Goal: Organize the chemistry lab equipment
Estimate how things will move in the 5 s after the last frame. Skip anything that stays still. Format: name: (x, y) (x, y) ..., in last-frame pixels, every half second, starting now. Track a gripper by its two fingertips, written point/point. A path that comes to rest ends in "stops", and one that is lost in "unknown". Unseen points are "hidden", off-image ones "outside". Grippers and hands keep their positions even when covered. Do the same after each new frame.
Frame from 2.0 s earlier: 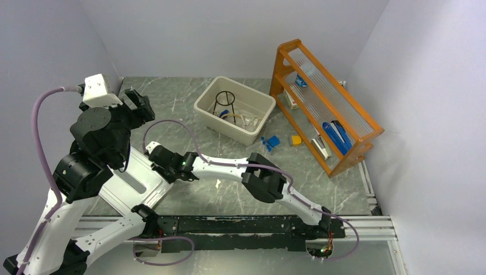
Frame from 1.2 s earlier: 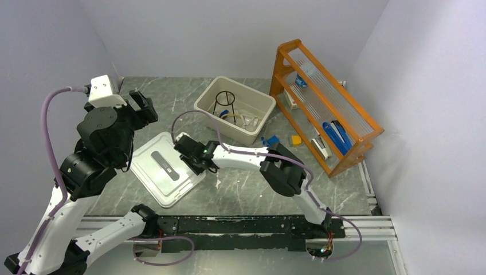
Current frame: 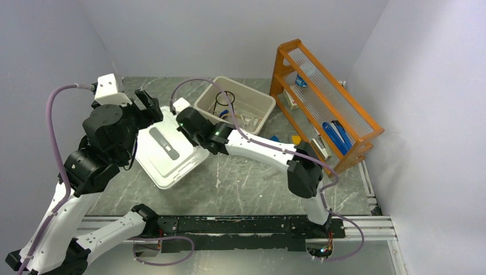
white plastic lid with grey handle: (168, 147) (209, 126) (211, 150) (207, 166) (207, 166) (206, 166) (205, 167) (202, 167) (197, 147) (213, 116) (237, 101)
robot's left gripper: (131, 104)/(156, 98) (137, 103)/(162, 98) (166, 128)/(188, 122) (182, 153)/(200, 147) (171, 164)/(187, 156) (167, 171)/(183, 163) (166, 176)/(182, 168) (164, 173)/(181, 165) (160, 156)/(177, 146) (164, 142)/(182, 133) (184, 130)/(201, 122)
robot's right gripper: (193, 133)/(193, 133) (223, 100)/(223, 100) (220, 110)/(221, 109) (215, 128)/(220, 125) (218, 153)/(223, 148) (217, 150)/(222, 146) (217, 148)/(218, 147) (214, 147)/(215, 146) (212, 127)/(212, 126) (234, 98)/(235, 98) (258, 87)/(258, 87)

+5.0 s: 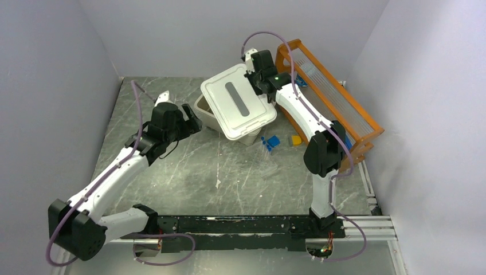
robot's left gripper: (183, 130)/(201, 122) (186, 115)/(203, 106) (190, 110)/(205, 104) (189, 101)/(205, 95) (190, 103)/(202, 100) (189, 104)/(200, 101) (188, 107)/(199, 105) (191, 101)/(204, 99) (200, 87)/(211, 86) (193, 88)/(209, 86) (170, 73)/(192, 73)
robot's right gripper: (258, 87)/(258, 87) (248, 88)/(248, 87) (242, 87)/(246, 82) (249, 75)/(261, 72) (262, 104)/(271, 104) (260, 110)/(269, 110) (261, 112)/(269, 112) (261, 107)/(269, 107) (258, 103)/(265, 102) (256, 103)/(267, 101) (267, 106)/(290, 106)

